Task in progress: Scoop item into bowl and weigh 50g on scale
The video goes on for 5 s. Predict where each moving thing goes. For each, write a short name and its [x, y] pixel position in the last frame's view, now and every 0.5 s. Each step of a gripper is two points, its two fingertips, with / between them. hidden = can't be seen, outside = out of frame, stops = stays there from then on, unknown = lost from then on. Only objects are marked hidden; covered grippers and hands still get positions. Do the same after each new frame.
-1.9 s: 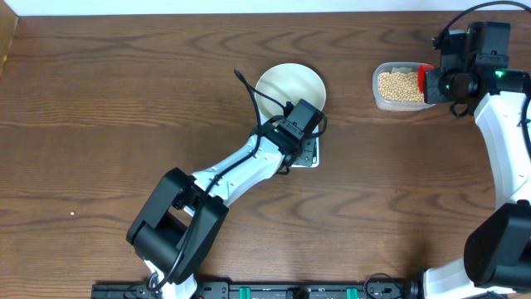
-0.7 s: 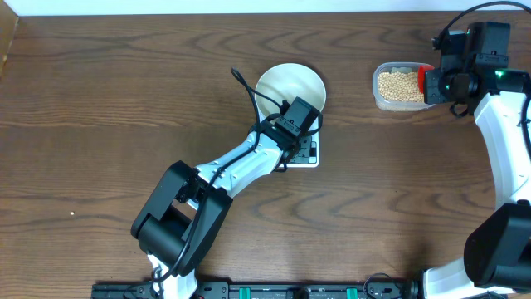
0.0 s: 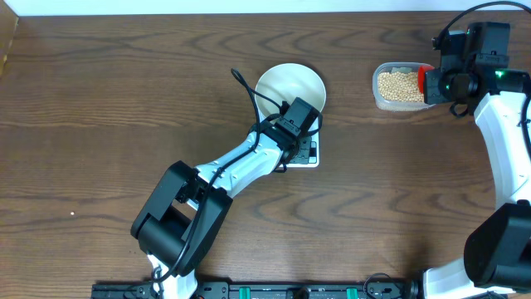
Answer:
red measuring scoop: [426, 79] [427, 79] [428, 80] [428, 81] [428, 81] [427, 81] [426, 81] [426, 80] [422, 80] [415, 88] [424, 83]
robot's left gripper: [292, 149]/[294, 149] [294, 150]/[295, 151] [293, 151]/[294, 152] [290, 150]/[292, 150] [285, 135]/[287, 135] [263, 138]/[264, 138] [261, 142]/[269, 146] [253, 136]/[269, 143] [243, 132]/[279, 147] stops
robot's right gripper: [432, 82]/[432, 82] [432, 82]/[432, 82] [434, 83]/[434, 83] [434, 84]/[434, 84] [434, 84]/[434, 84] [433, 83]/[433, 83] [432, 83]/[432, 83] [433, 83]/[433, 83] [430, 82]/[430, 82] [424, 91]/[424, 91] [424, 94]/[424, 94]

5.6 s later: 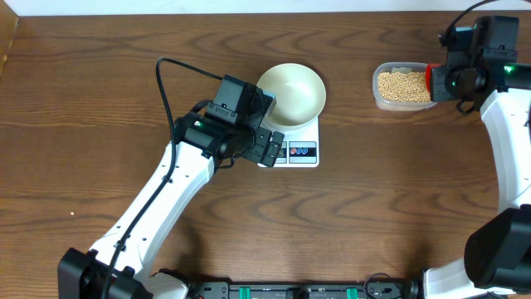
red measuring scoop: [434, 78] [436, 65] [424, 79] [427, 80] [425, 81] [418, 84] [411, 86] [409, 88] [411, 88] [409, 89] [420, 86]
robot's right gripper: [440, 80]/[440, 80] [442, 69]/[442, 69] [429, 82]/[429, 82] [431, 84]/[431, 84] [427, 83]/[427, 83] [409, 91]/[409, 91] [404, 94]/[404, 94] [417, 94]/[417, 94] [421, 95]/[421, 95] [419, 94]/[419, 94] [436, 91]/[436, 91]

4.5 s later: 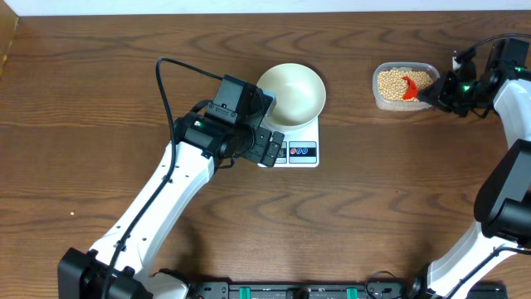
red measuring scoop: [409, 89] [420, 86] [426, 81] [433, 74] [416, 66] [356, 68] [327, 78] [309, 81] [302, 85] [298, 93] [295, 84]
robot's right gripper: [419, 94]/[419, 94] [436, 91]/[436, 91] [449, 88]/[449, 88] [460, 85]/[460, 85] [440, 78]/[440, 78] [384, 76]/[384, 76] [351, 82]/[351, 82] [334, 85]/[334, 85] [321, 85]/[321, 85] [311, 96]/[311, 96] [306, 86]/[306, 86]

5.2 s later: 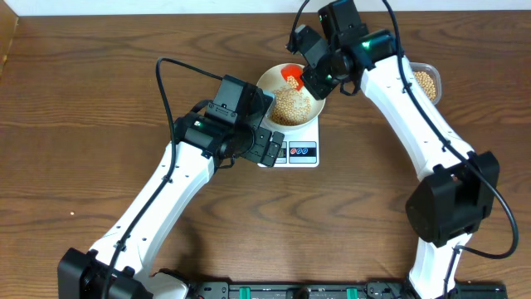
red measuring scoop: [294, 77] [294, 73] [312, 59] [372, 50] [428, 60] [437, 73] [429, 76] [429, 79] [427, 82] stops
robot's right gripper: [306, 79]/[306, 79] [309, 76]/[309, 76] [316, 70]/[316, 70] [397, 51]/[397, 51] [441, 70]/[441, 70] [445, 75]/[445, 75] [434, 77]/[434, 77] [436, 79]/[436, 79] [430, 82]/[430, 82] [428, 83]/[428, 83] [426, 83]/[426, 83]

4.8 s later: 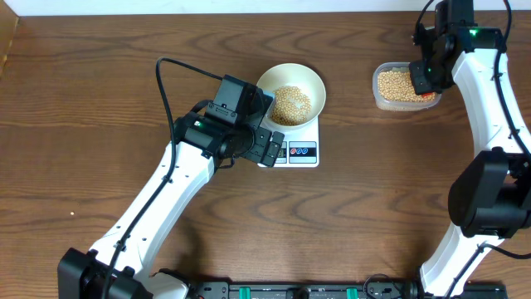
red measuring scoop: [425, 84] [423, 85] [411, 86] [398, 86] [411, 86] [419, 82] [420, 75] [393, 70] [348, 67] [313, 76] [302, 87]
robot's right gripper: [426, 83]/[426, 83] [425, 83]/[425, 83] [411, 86]/[411, 86] [400, 86]/[400, 86] [420, 86]/[420, 86] [434, 86]/[434, 86] [439, 78]/[439, 78] [431, 69]/[431, 69] [373, 67]/[373, 67] [336, 77]/[336, 77] [323, 86]/[323, 86]

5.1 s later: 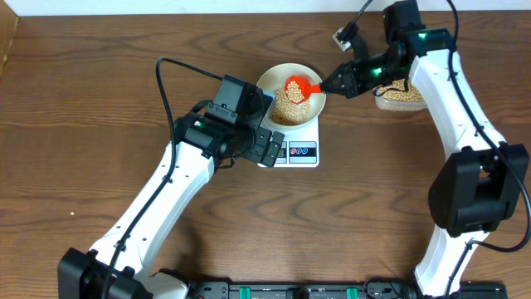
robot's right gripper: [322, 88]/[322, 88] [319, 91]/[319, 91] [317, 86]/[317, 86] [311, 86]/[311, 86] stops

